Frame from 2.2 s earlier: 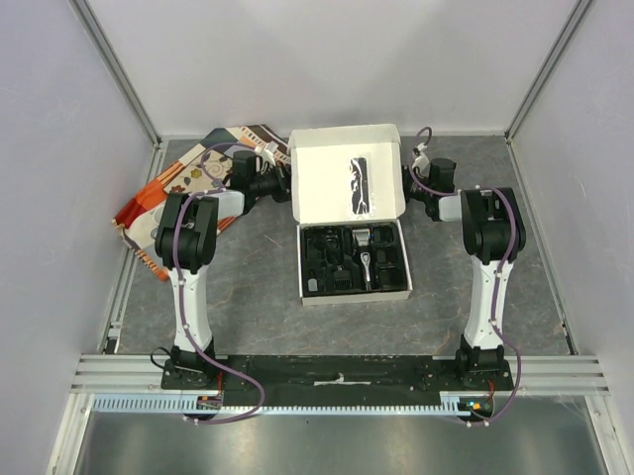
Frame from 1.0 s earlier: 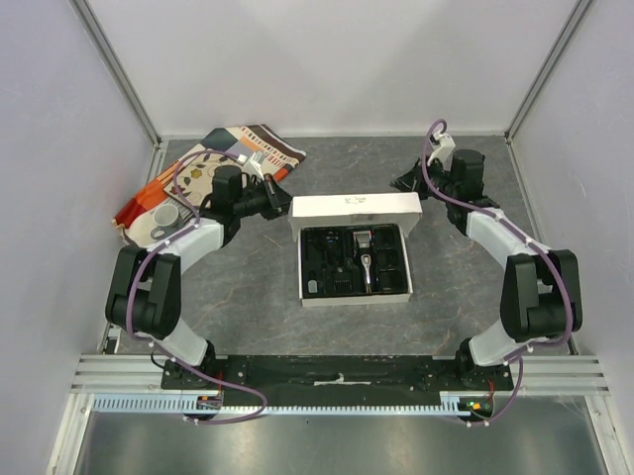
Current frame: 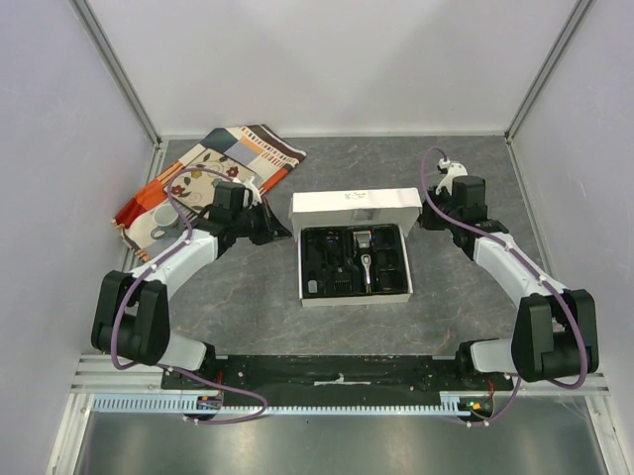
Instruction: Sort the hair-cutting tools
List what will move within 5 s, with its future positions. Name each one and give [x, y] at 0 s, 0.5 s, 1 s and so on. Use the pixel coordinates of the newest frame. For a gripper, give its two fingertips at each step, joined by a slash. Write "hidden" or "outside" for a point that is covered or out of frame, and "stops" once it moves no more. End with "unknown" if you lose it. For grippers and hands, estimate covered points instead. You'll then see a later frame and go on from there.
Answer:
white hair clipper kit box: [356, 246] [355, 247] [355, 247] [357, 263] [357, 263] [356, 266] stops
robot's left gripper: [290, 234]/[290, 234] [298, 238]/[298, 238] [299, 237]/[299, 237] [298, 253]/[298, 253] [285, 246]/[285, 246] [294, 200]/[294, 200] [313, 252]/[313, 252] [310, 278]/[310, 278] [305, 277]/[305, 277] [286, 279]/[286, 279] [293, 283]/[293, 283]
robot's right gripper: [414, 215]/[414, 215] [407, 222]/[407, 222] [404, 224]/[404, 224] [406, 238]/[406, 238] [431, 233]/[431, 233] [415, 198]/[415, 198] [401, 236]/[401, 236] [406, 270]/[406, 270] [416, 264]/[416, 264] [429, 263]/[429, 263] [416, 268]/[416, 268]

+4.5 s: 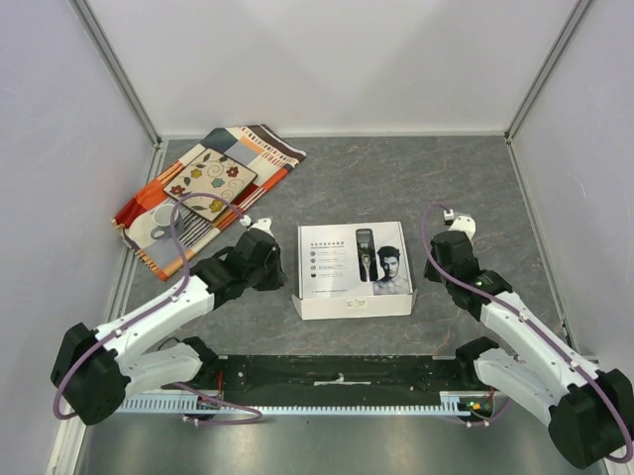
white hair clipper kit box: [355, 270] [355, 270] [350, 259] [345, 247] [342, 235] stops
robot's left gripper: [286, 278]/[286, 278] [293, 283]/[293, 283] [296, 266]/[296, 266] [295, 247]/[295, 247] [291, 232]/[291, 232] [279, 230]/[286, 228] [271, 250]/[278, 248] [273, 251]/[281, 250] [280, 255]/[287, 254] [283, 266]/[290, 264] [283, 266]/[291, 265]
robot's right gripper: [429, 263]/[429, 263] [417, 268]/[417, 268] [403, 263]/[403, 263] [395, 236]/[395, 236] [391, 225]/[391, 225] [401, 221]/[411, 222] [408, 236]/[419, 237] [404, 241]/[414, 241] [399, 249]/[409, 249] [399, 254]/[409, 254] [397, 261]/[407, 261]

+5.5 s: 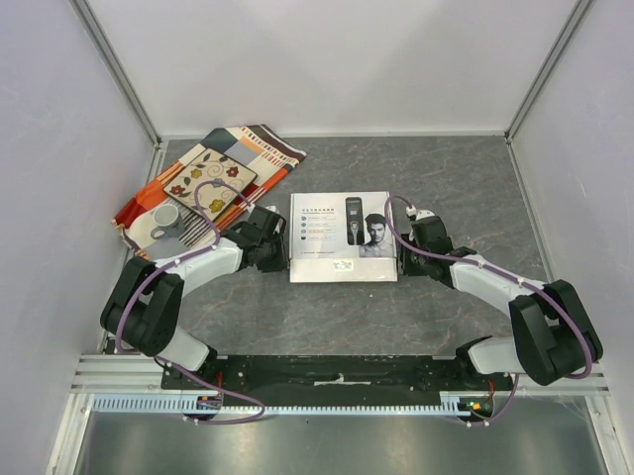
robot's left gripper: [282, 268]/[290, 266] [282, 268]/[289, 266] [281, 270]/[288, 269] [279, 270]/[285, 269] [283, 222]/[283, 222] [324, 181]/[324, 181] [341, 175]/[341, 175] [338, 196]/[338, 196] [334, 197]/[334, 197] [331, 192]/[331, 192] [332, 203]/[332, 203]
robot's right gripper: [395, 267]/[405, 267] [393, 270]/[403, 269] [394, 270]/[405, 270] [400, 263]/[411, 263] [385, 263]/[389, 262] [353, 284]/[353, 284] [339, 285]/[339, 285] [338, 285]/[338, 285] [337, 275]/[337, 275] [334, 266]/[334, 266] [353, 270]/[358, 268]

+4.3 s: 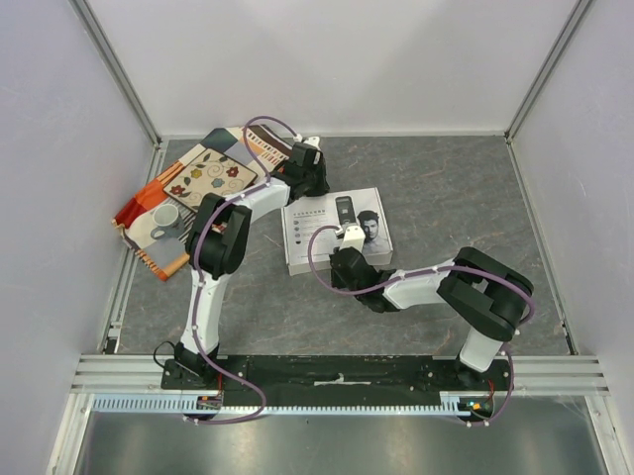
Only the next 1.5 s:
robot's left gripper: [330, 193]/[330, 193] [331, 199]/[331, 199] [320, 192]/[328, 192] [264, 218]/[295, 220]
robot's right gripper: [335, 266]/[335, 266] [347, 273]/[348, 273] [350, 223]/[372, 218] [384, 204]/[421, 201]

